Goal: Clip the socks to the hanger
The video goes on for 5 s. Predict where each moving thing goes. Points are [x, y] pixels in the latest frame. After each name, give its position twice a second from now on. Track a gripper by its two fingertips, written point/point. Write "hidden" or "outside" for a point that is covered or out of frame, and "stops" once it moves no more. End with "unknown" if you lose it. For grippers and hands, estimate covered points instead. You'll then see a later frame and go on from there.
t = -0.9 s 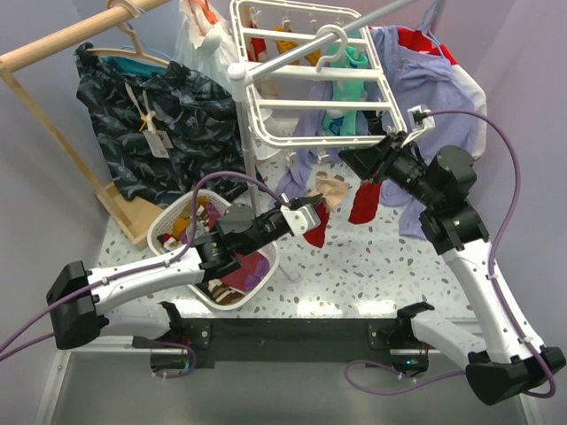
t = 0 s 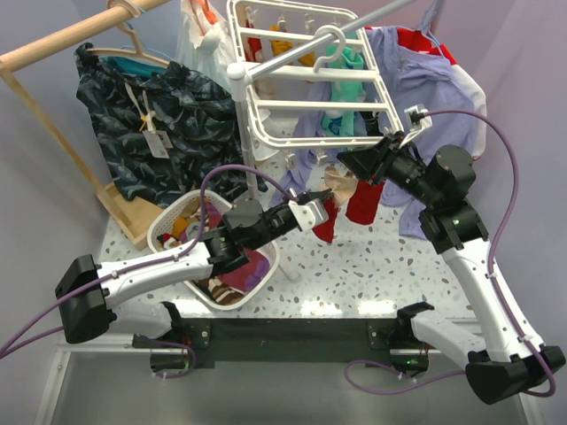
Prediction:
red sock with beige cuff: [333, 203] [332, 204] [332, 198] [332, 201] [332, 203] [331, 203] [332, 199] [340, 193] [353, 189] [381, 206] [440, 250]
red sock with beige cuff: [367, 189] [365, 187] [365, 187] [366, 187] [366, 186] [366, 187] [366, 187] [371, 185] [387, 181] [427, 200] [495, 242]
white plastic clip hanger: [313, 75] [313, 75] [313, 75] [313, 75] [313, 75] [313, 75] [313, 76] [315, 79] [321, 86] [354, 108] [405, 153]
robot's left gripper: [332, 191]/[332, 191] [331, 191]/[331, 191] [331, 184]/[331, 184] [332, 189]/[332, 189] [332, 190]/[332, 190] [331, 191]/[331, 191] [333, 187]/[333, 187] [336, 178]/[336, 178] [324, 164]/[343, 197] [280, 193]/[302, 226] [207, 216]/[235, 236]
robot's right gripper: [339, 155]/[343, 153] [339, 155]/[344, 153] [339, 155]/[344, 153] [340, 155]/[344, 153] [340, 155]/[344, 153] [340, 155]/[345, 152] [339, 156]/[344, 154] [339, 157]/[345, 154] [336, 173]/[358, 160] [369, 202]/[400, 182] [403, 223]/[442, 210]

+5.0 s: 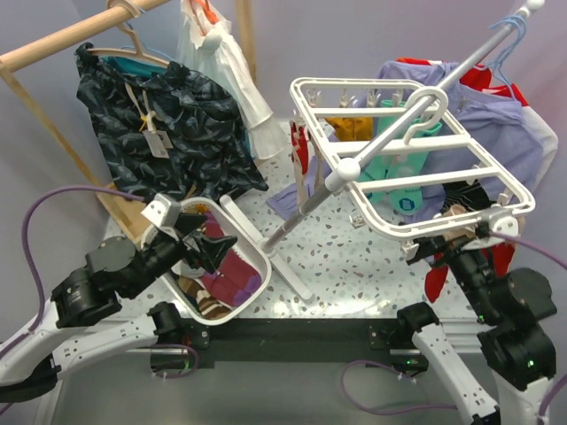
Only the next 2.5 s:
red sock with beige cuff: [445, 253] [349, 180] [376, 210] [372, 204] [367, 199] [371, 205]
red sock with beige cuff: [501, 245] [391, 173] [417, 209] [410, 205] [402, 201] [395, 191]
white plastic clip hanger: [409, 157] [335, 102] [332, 106] [335, 107] stops
robot's left gripper: [210, 216]/[238, 236] [244, 200]/[275, 220] [239, 184]/[274, 200] [206, 192]/[242, 206] [145, 218]/[178, 225] [123, 226]/[153, 230]
robot's right gripper: [401, 219]/[439, 206] [355, 204]/[383, 186] [348, 221]/[370, 196] [396, 236]/[433, 215] [434, 241]/[478, 236] [442, 239]/[487, 238]

